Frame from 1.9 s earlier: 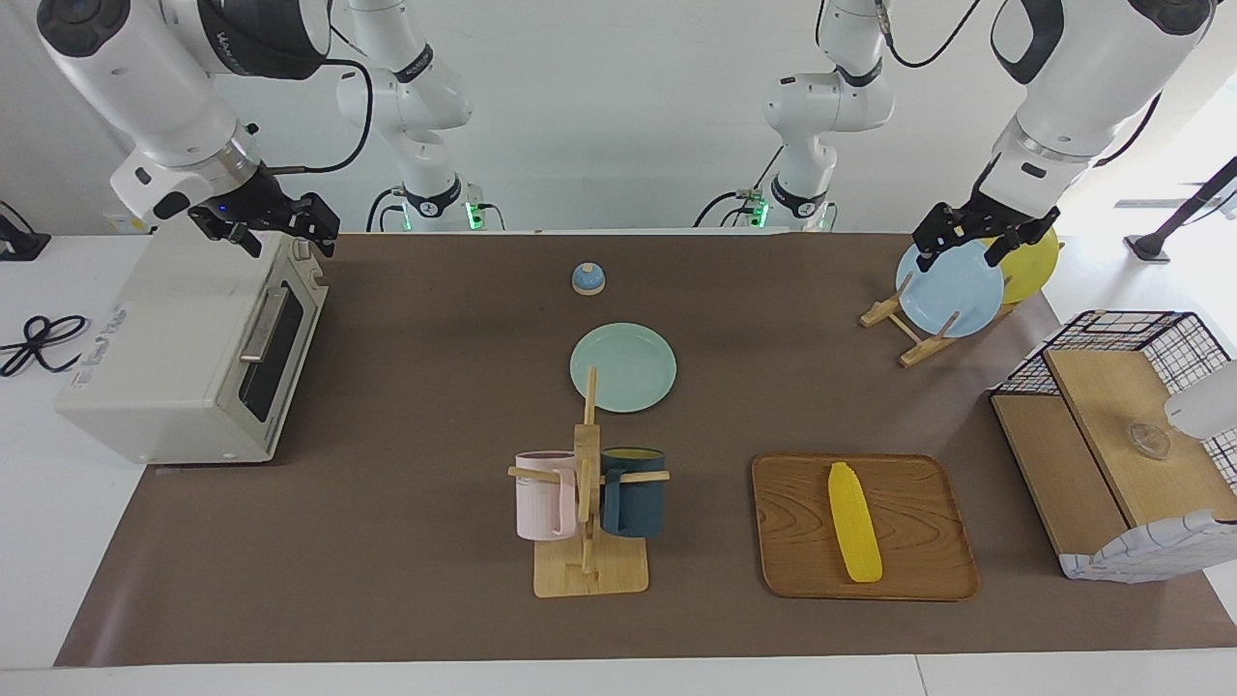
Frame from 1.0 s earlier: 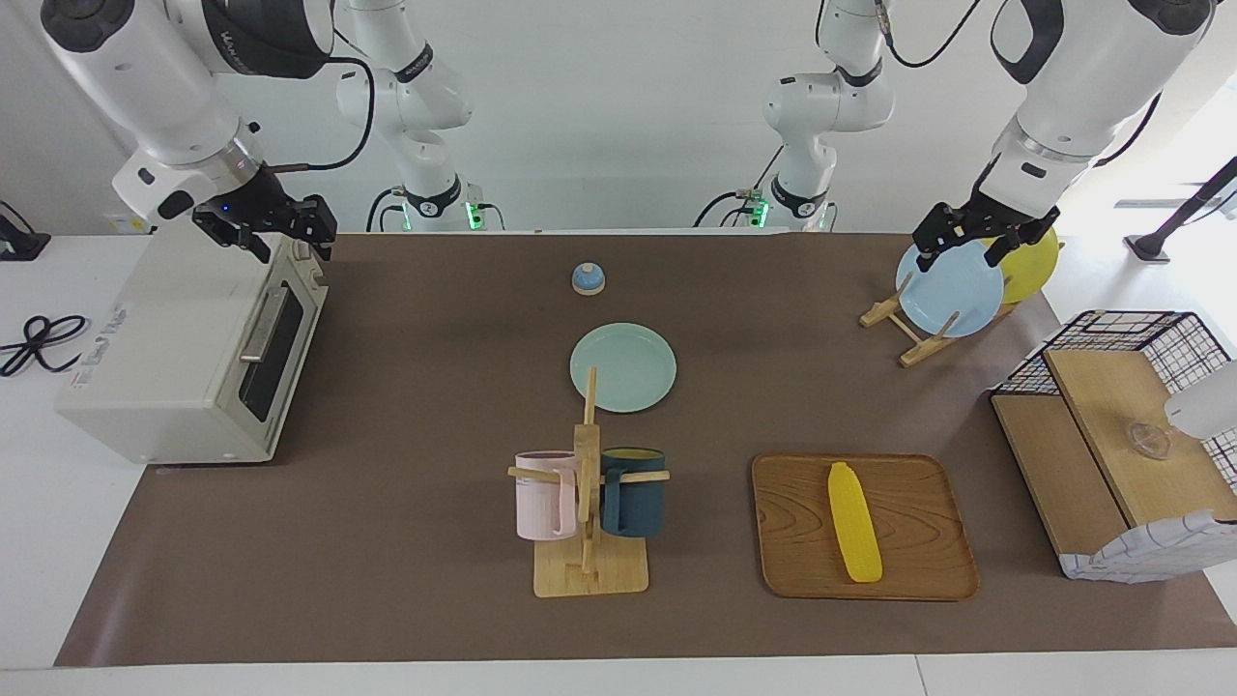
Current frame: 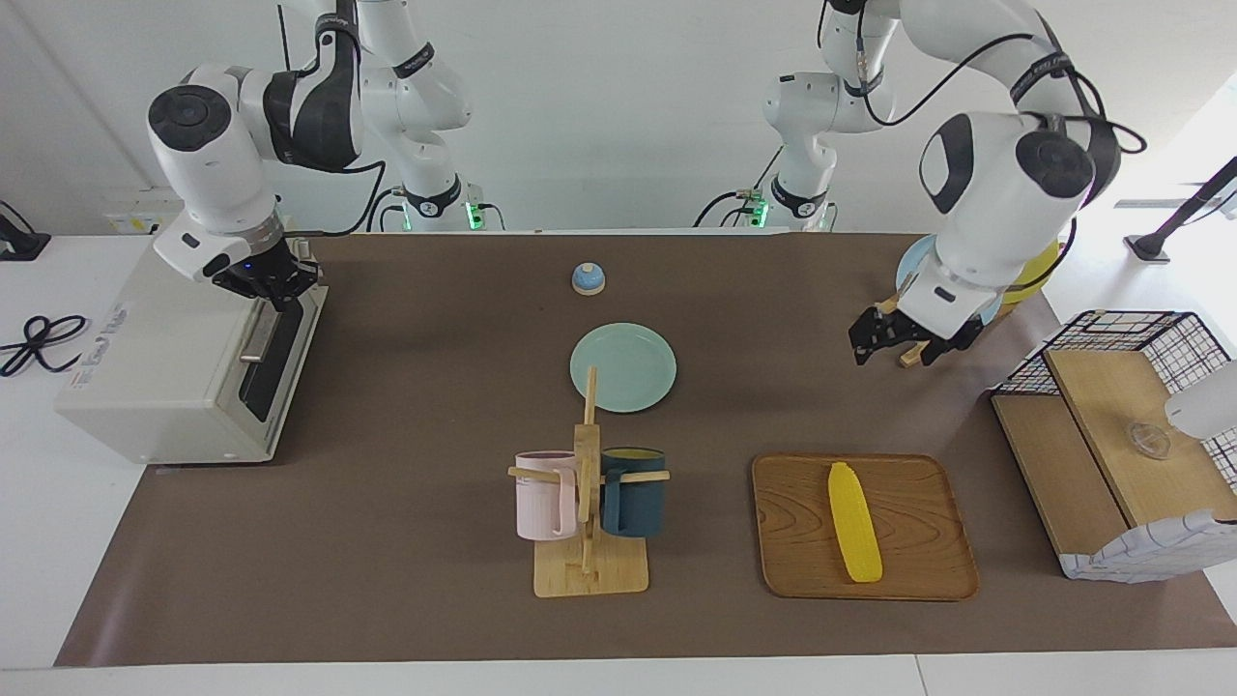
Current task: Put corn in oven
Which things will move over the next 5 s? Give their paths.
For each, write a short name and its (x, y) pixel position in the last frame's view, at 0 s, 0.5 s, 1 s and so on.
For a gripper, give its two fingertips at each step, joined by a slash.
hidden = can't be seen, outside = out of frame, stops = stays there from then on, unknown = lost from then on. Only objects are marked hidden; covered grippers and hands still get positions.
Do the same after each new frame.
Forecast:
yellow corn cob: (854, 520) (854, 520) (854, 520) (854, 520) (854, 519) (859, 501) (820, 423) (677, 359) (627, 354) (621, 364) (624, 367)
toaster oven door with glass window: (278, 352) (278, 352) (281, 352) (303, 355) (321, 366) (334, 378) stops
robot's left gripper: (863, 366)/(924, 365) (832, 480)/(890, 482) (832, 511)/(889, 514) (831, 526)/(885, 529) (836, 533)/(878, 536) (843, 519)/(877, 522) (810, 423)/(847, 425) (647, 361)/(680, 362) (603, 365)/(632, 367) (602, 374)/(633, 377) (631, 378)/(683, 379)
robot's right gripper: (279, 307)/(280, 307) (261, 305)/(262, 305) (265, 308)/(266, 308) (314, 318)/(315, 318) (367, 347)/(367, 347) (393, 372)/(393, 372) (398, 382)/(402, 382) (412, 375)/(444, 372) (394, 365)/(448, 360) stops

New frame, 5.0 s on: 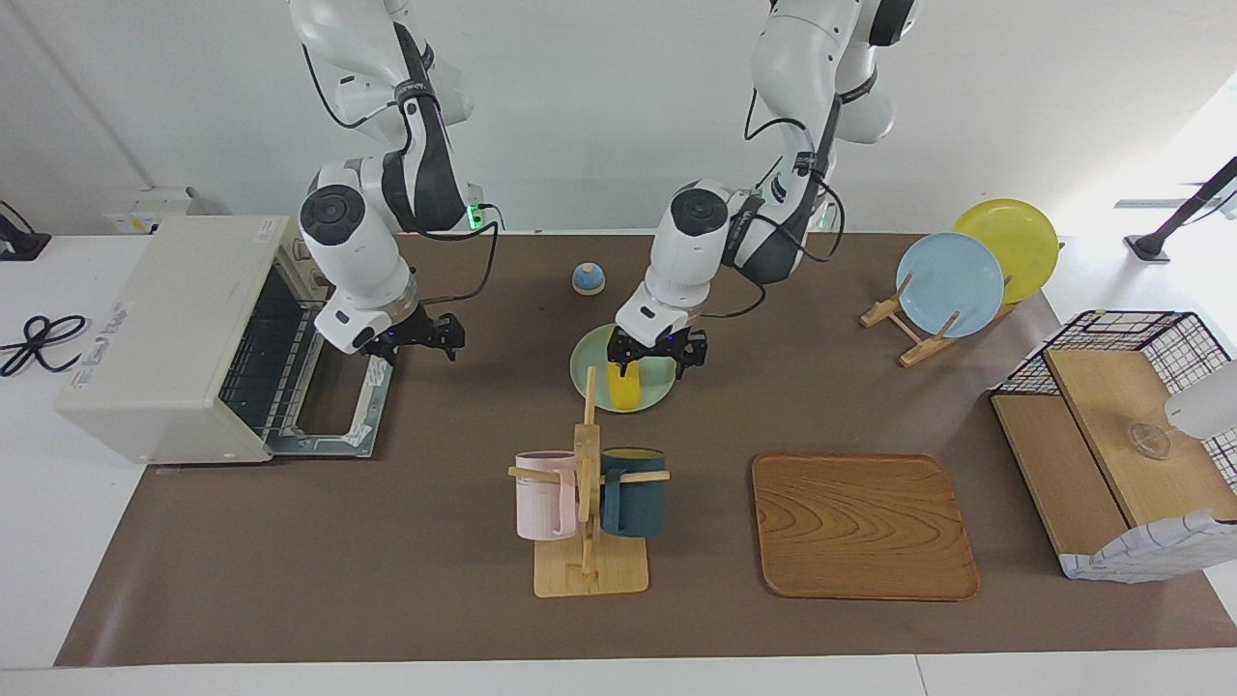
yellow corn cob: (624, 367) (624, 367) (624, 367) (624, 367) (624, 367) (614, 369) (587, 371) (486, 366) (388, 356) (321, 352) (292, 360)
light green plate: (622, 367) (622, 367) (622, 367) (622, 367) (622, 367) (610, 370) (591, 373) (493, 366) (395, 356) (329, 352) (301, 360)
robot's left gripper: (623, 378)/(675, 379) (697, 361)/(754, 356) (826, 342)/(888, 339) (886, 312)/(950, 308) (897, 276)/(962, 273) (912, 284)/(976, 280) (907, 291)/(970, 288) stops
robot's right gripper: (394, 362)/(449, 357) (429, 361)/(485, 352) (555, 338)/(614, 334) (663, 367)/(715, 365) (656, 373)/(693, 371) (663, 365)/(667, 365) (638, 364)/(640, 364) (577, 362)/(578, 362) (445, 344)/(447, 344) (368, 335)/(370, 334) (361, 346)/(362, 346)

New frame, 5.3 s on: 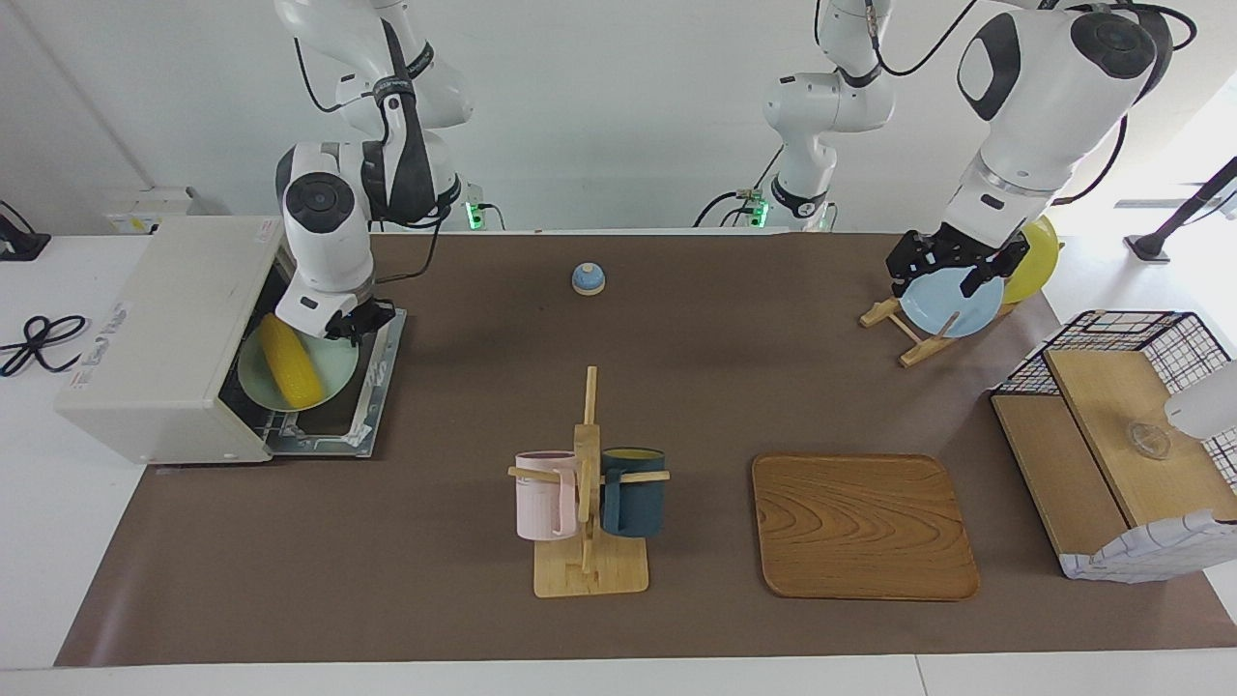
yellow corn cob: (288, 360) (277, 360) (282, 358) (286, 358) (286, 358) (286, 358) (285, 358) (273, 356) (251, 352) hidden hidden
light green plate: (298, 360) (283, 361) (282, 362) (282, 362) (282, 362) (282, 362) (281, 362) (271, 360) (251, 356) hidden hidden
toaster oven door with glass window: (338, 381) (338, 381) (338, 381) (338, 381) (338, 381) (338, 381) (338, 380) (329, 372) (303, 356) (278, 352) (278, 352)
robot's right gripper: (354, 343)/(356, 342) (336, 341)/(341, 340) (328, 344)/(357, 337) (393, 339)/(396, 339) (419, 344)/(420, 344) (418, 343)/(419, 343) (405, 341)/(406, 341) (395, 330)/(396, 330) (313, 299)/(314, 299) (261, 276)/(262, 276) (260, 237)/(282, 234)

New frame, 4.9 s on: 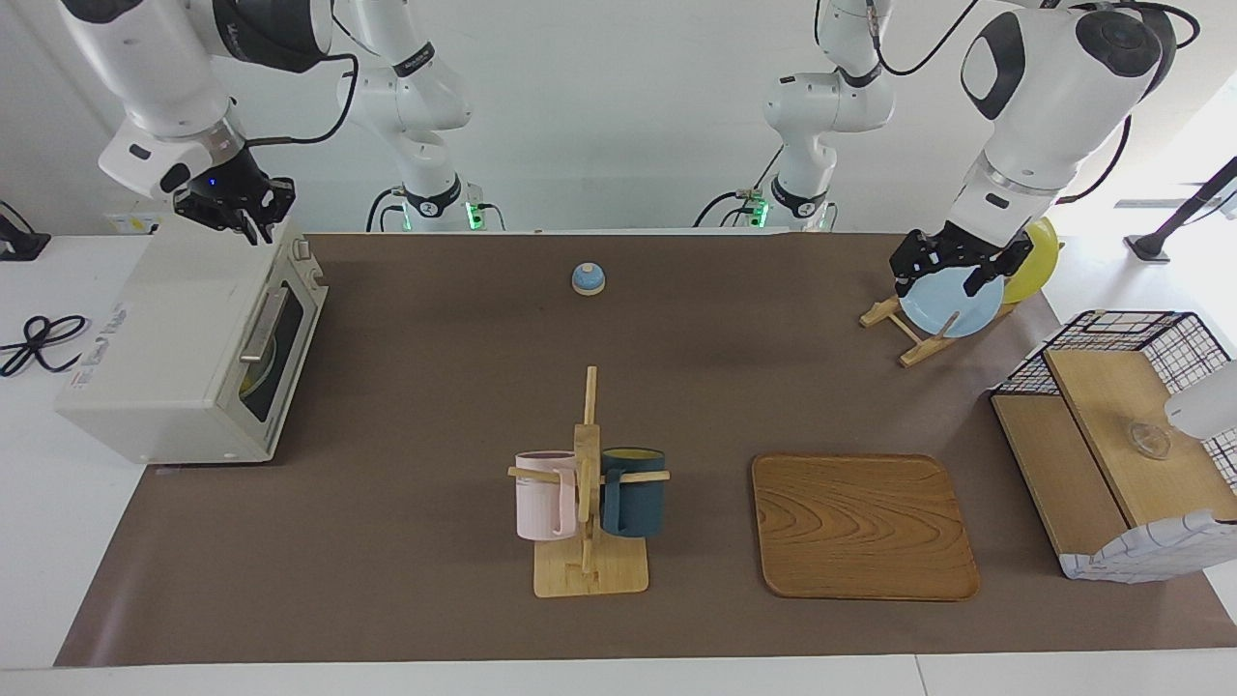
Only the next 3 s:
robot's right gripper: (255, 240)/(265, 239) (310, 256)/(355, 248) (301, 275)/(366, 266) (296, 276)/(360, 267) (287, 270)/(352, 263) (275, 269)/(340, 263) (276, 269)/(341, 263)

